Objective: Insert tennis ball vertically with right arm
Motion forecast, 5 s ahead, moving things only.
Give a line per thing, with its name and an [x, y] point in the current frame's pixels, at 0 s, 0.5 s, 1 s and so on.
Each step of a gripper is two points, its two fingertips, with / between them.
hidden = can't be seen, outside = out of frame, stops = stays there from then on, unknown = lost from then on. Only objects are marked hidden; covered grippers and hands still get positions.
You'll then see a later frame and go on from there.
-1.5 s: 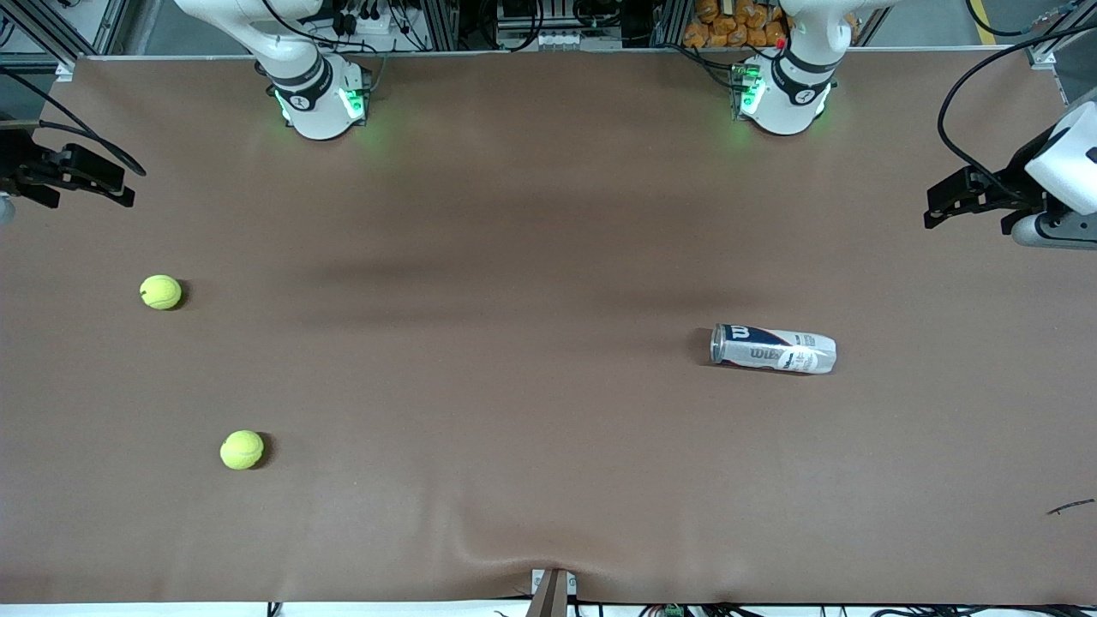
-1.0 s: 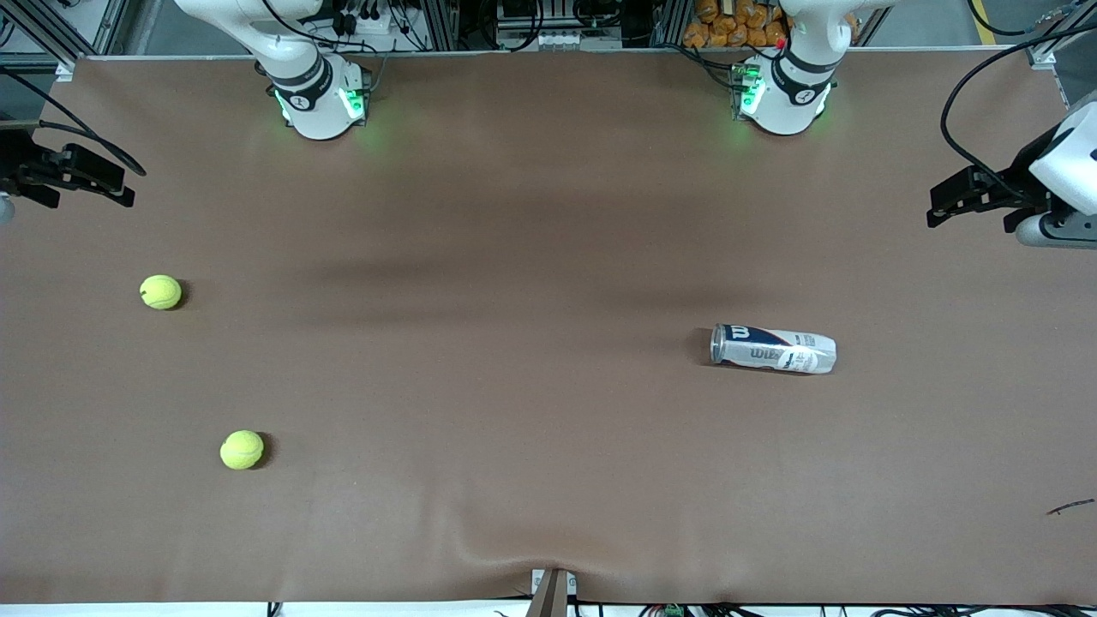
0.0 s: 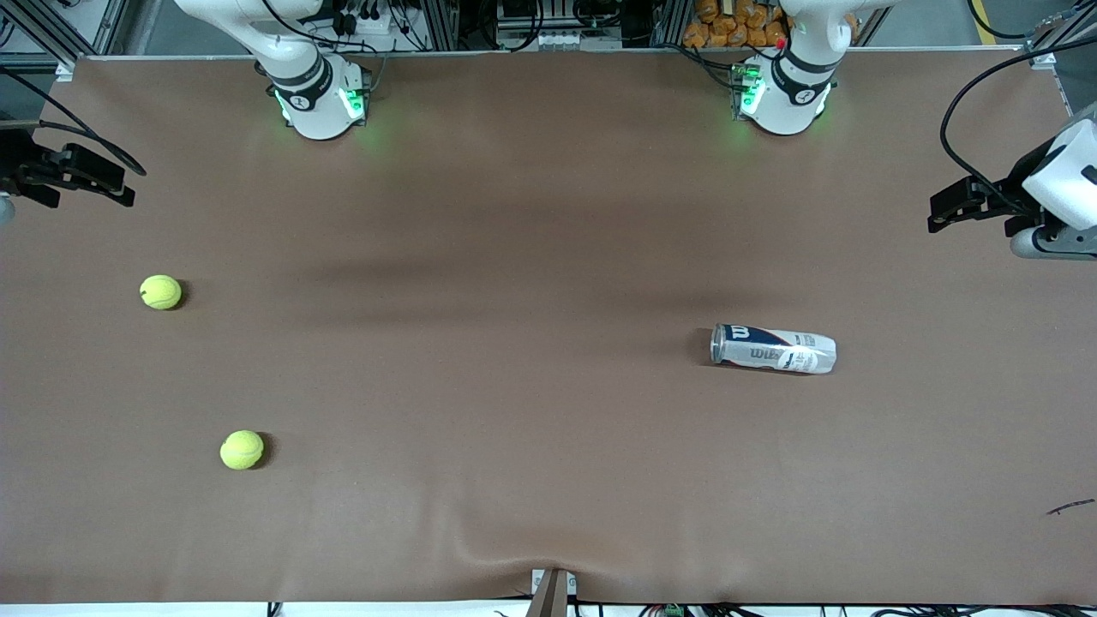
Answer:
robot's left gripper: [932, 228]/[1003, 231] [932, 228]/[1002, 231] [931, 228]/[1001, 231] [928, 229]/[998, 232] [927, 229]/[997, 233] [919, 231]/[987, 235] [895, 242]/[958, 246] [867, 251]/[928, 257] [816, 256]/[874, 270] [781, 270]/[831, 292] [790, 289]/[830, 321]
robot's right gripper: [61, 201]/[131, 200] [62, 201]/[131, 200] [62, 201]/[131, 200] [63, 201]/[132, 200] [73, 205]/[142, 203] [74, 207]/[142, 205] [69, 207]/[137, 205] [77, 213]/[143, 212] [92, 211]/[156, 210] [113, 213]/[174, 212] [117, 218]/[177, 218]

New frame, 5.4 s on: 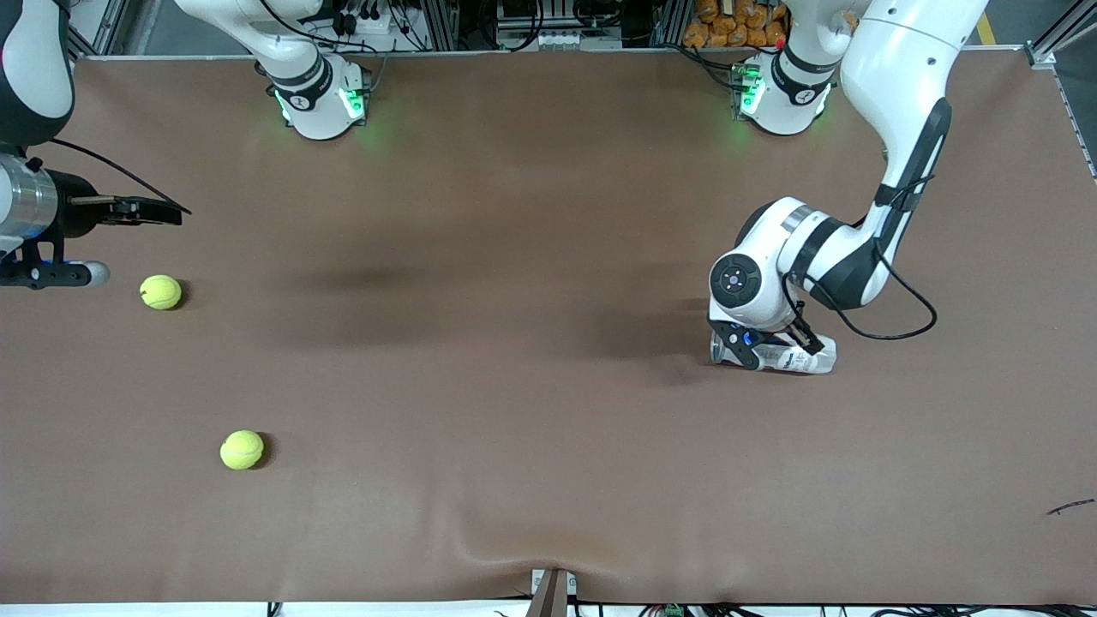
white and blue tennis ball can: [773, 350] [773, 350] [773, 350] [773, 352] [773, 355] [773, 359] [773, 361] [773, 362] [773, 362] [770, 363] [726, 370]
robot's left gripper: [777, 305]/[810, 340] [791, 325]/[815, 366] [793, 324]/[813, 365] [791, 332]/[805, 375] [787, 337]/[796, 380] [793, 348]/[798, 390] [794, 349]/[797, 391] [794, 354]/[796, 388] [794, 354]/[796, 388] [792, 356]/[793, 390] [747, 364]/[750, 399]
robot's right gripper: [117, 217]/[178, 217] [119, 217]/[179, 217] [122, 217]/[181, 216] [122, 217]/[182, 216] [123, 218]/[183, 218] [128, 238]/[187, 238] [102, 285]/[159, 290] [101, 281]/[149, 291] [117, 280]/[159, 288] [127, 281]/[167, 288] [139, 281]/[177, 287]

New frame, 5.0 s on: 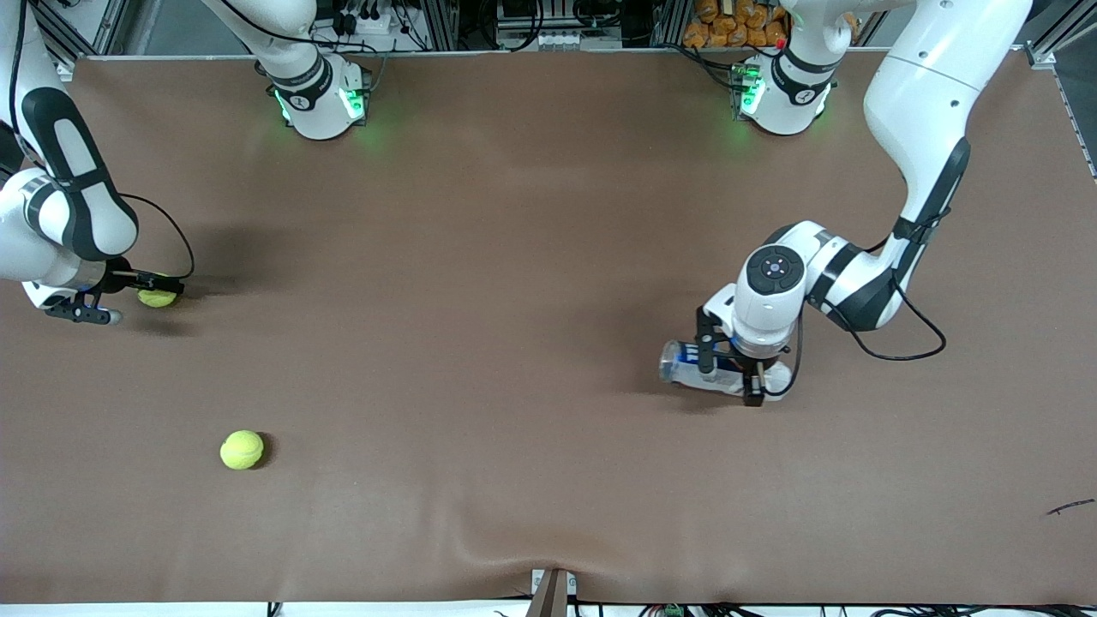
white and blue tennis ball can: [725, 370] [638, 379] [563, 364] [506, 348] [501, 339] [505, 336] [507, 338] [511, 340] stops
yellow tennis ball: [158, 290] [148, 296] [110, 304] [97, 302] [151, 300] [233, 305] [341, 308] [436, 314] [493, 323] [504, 329] [510, 340]
robot's left gripper: [745, 365]/[748, 400] [651, 372]/[663, 409] [559, 368]/[575, 403] [511, 351]/[526, 385] [491, 342]/[505, 375] [496, 343]/[511, 374] [499, 342]/[515, 373] [503, 343]/[520, 376] stops
robot's right gripper: [139, 281]/[177, 287] [138, 290]/[166, 294] [87, 308]/[119, 308] [87, 297]/[120, 295] [131, 290]/[162, 294] [223, 291]/[254, 304] [345, 286]/[370, 311] [441, 302]/[455, 336] [500, 309]/[510, 343] [501, 307]/[514, 346] [493, 304]/[509, 353]

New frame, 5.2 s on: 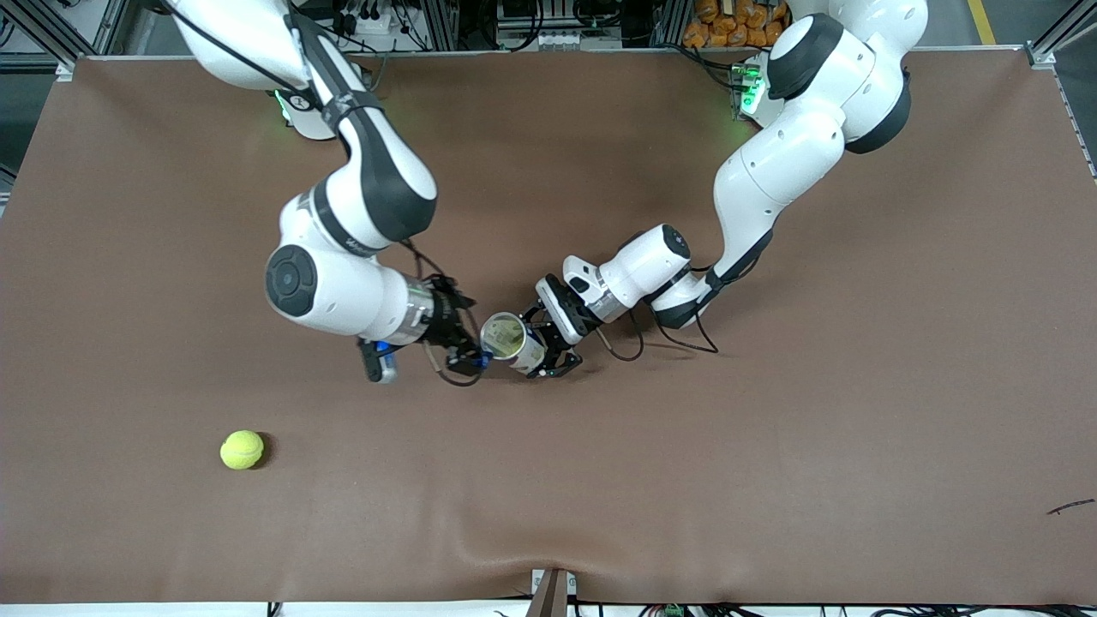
yellow tennis ball: [242, 449] [242, 449] [242, 449] [242, 449] [242, 449] [242, 449] [242, 449] [261, 431] [311, 396] [429, 325] [489, 294]
robot's right gripper: [469, 306]/[487, 355] [349, 321]/[383, 359] [260, 357]/[306, 376] [227, 427]/[275, 422] [193, 468]/[243, 446] [202, 468]/[251, 448] [214, 464]/[259, 447] [238, 456]/[270, 446] [280, 403]/[313, 402] [415, 319]/[445, 333] [481, 282]/[507, 305]

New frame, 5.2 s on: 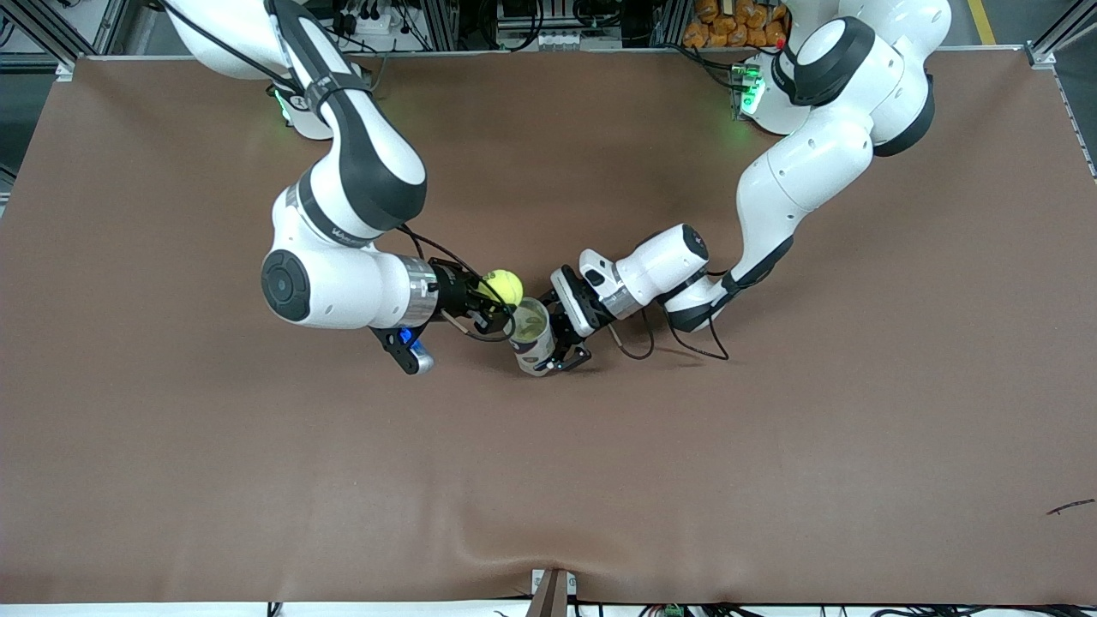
yellow tennis ball: [500, 290] [522, 311] [527, 324] [529, 332] stops
robot's left gripper: [518, 334]/[534, 368] [519, 335]/[534, 369] [518, 334]/[533, 368] [518, 331]/[535, 370] [527, 329]/[547, 370] [543, 324]/[562, 365] [564, 330]/[583, 371] [583, 342]/[606, 383] [600, 378]/[630, 419] [617, 411]/[654, 450] [644, 429]/[684, 464]
robot's right gripper: [488, 284]/[513, 309] [510, 304]/[533, 329] [498, 306]/[529, 342] [410, 323]/[448, 354] [303, 331]/[355, 345] [198, 322]/[253, 325] [144, 297]/[206, 290] [80, 266]/[148, 265] [50, 229]/[123, 231] [51, 212]/[125, 213] [40, 219]/[112, 221]

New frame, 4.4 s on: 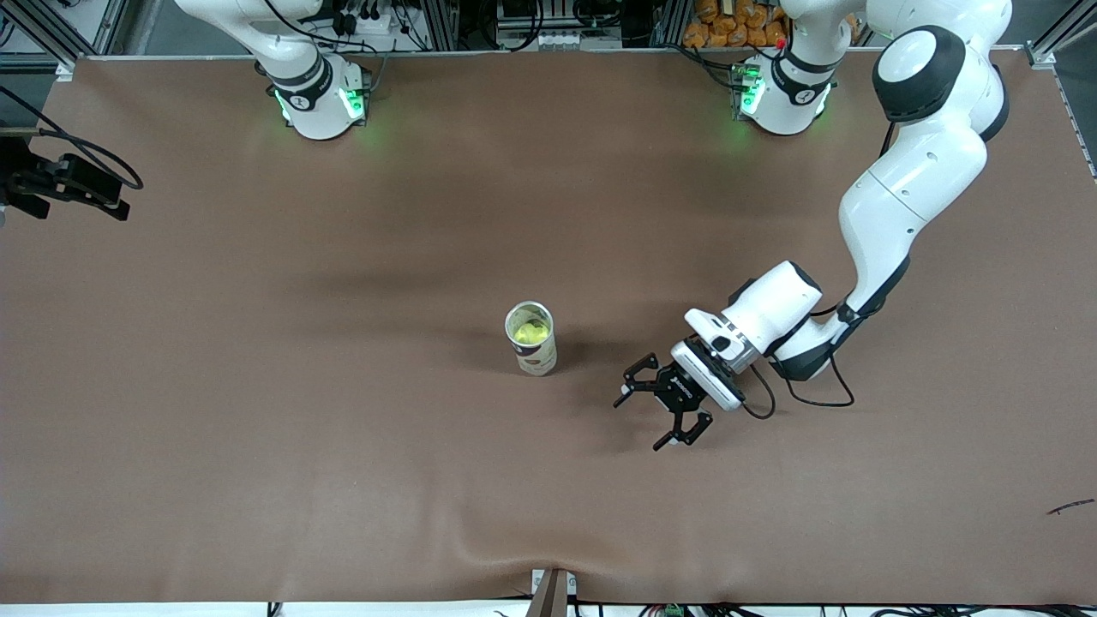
robot's left gripper: [615, 408]/[652, 448] [640, 426]/[679, 462] [671, 450]/[713, 481] [727, 480]/[777, 507] [743, 486]/[797, 510] [759, 482]/[816, 502] [787, 452]/[849, 466] [825, 401]/[890, 409] [862, 346]/[931, 350] [905, 308]/[981, 307] [933, 297]/[1013, 293]
robot's right gripper: [50, 213]/[124, 214] [43, 218]/[115, 220] [40, 223]/[113, 222] [53, 224]/[123, 220] [55, 217]/[125, 214] [56, 213]/[125, 210] [58, 212]/[127, 209] [61, 212]/[129, 209] [64, 207]/[132, 204] [69, 197]/[137, 194] [74, 196]/[141, 192]

